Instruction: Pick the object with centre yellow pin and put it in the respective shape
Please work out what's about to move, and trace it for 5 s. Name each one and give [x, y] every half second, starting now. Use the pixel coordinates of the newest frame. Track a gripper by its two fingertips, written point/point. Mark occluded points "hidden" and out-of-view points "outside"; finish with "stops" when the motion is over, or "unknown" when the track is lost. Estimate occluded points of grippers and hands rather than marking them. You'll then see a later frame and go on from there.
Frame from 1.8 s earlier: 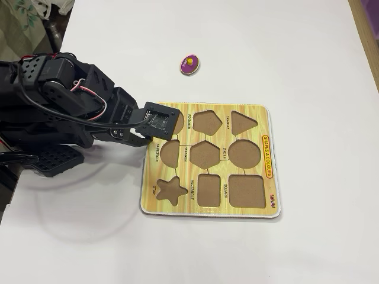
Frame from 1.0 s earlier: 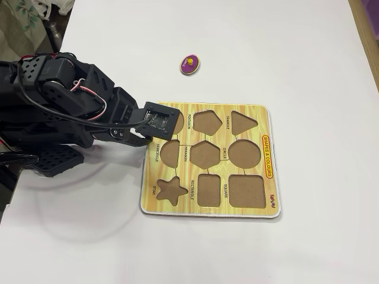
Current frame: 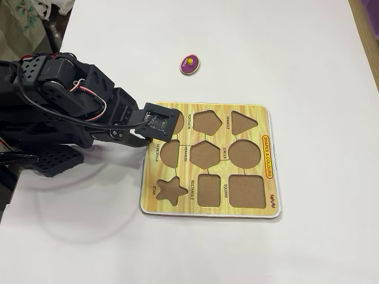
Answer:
gripper: [151, 144]/[151, 144] [141, 138]/[141, 138] [171, 117]/[171, 117] [169, 90]/[169, 90] [173, 63]/[173, 63] [178, 54]/[178, 54] [190, 40]/[190, 40] [189, 48]/[188, 54] [189, 49]/[188, 59] [193, 52]/[192, 62] [196, 49]/[195, 60]

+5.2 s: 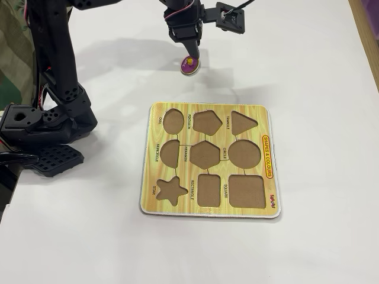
purple oval puzzle piece with yellow pin: [189, 64] [189, 64] [189, 65] [189, 67] [189, 67] [192, 65] [195, 66] [190, 77] [178, 90] [167, 102] [163, 111]
gripper: [197, 50]/[196, 61] [195, 59]/[194, 69] [195, 59]/[194, 69] [188, 65]/[187, 75] [188, 64]/[188, 68] [189, 63]/[188, 67] [195, 61]/[195, 65] [190, 75]/[189, 78] [179, 86]/[178, 90] [165, 97]/[165, 101] [165, 107]/[166, 111]

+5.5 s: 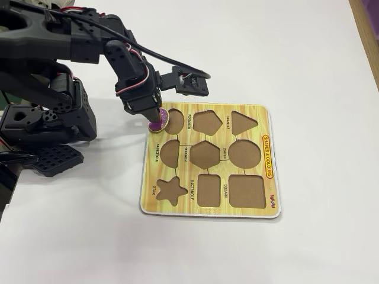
purple oval puzzle piece with yellow pin: [158, 120] [164, 116] [170, 114] [171, 117] [172, 119] [172, 120] [174, 120] stops
gripper: [158, 116]/[158, 120] [167, 111]/[168, 115] [169, 110]/[170, 114] [169, 113]/[171, 116] [170, 115]/[172, 119] [170, 116]/[171, 119] [168, 119]/[170, 122] [175, 117]/[177, 120] stops

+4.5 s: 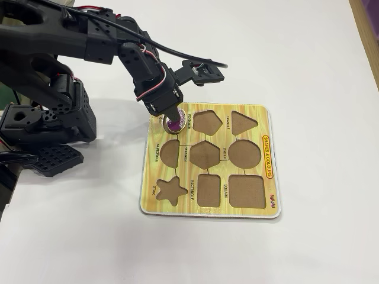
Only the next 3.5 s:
gripper: [175, 117]/[177, 120] [175, 117]/[177, 120] [174, 114]/[176, 118] [170, 116]/[174, 123] [176, 110]/[181, 119] [192, 107]/[195, 118] [179, 120]/[176, 133] [176, 133]/[172, 146]

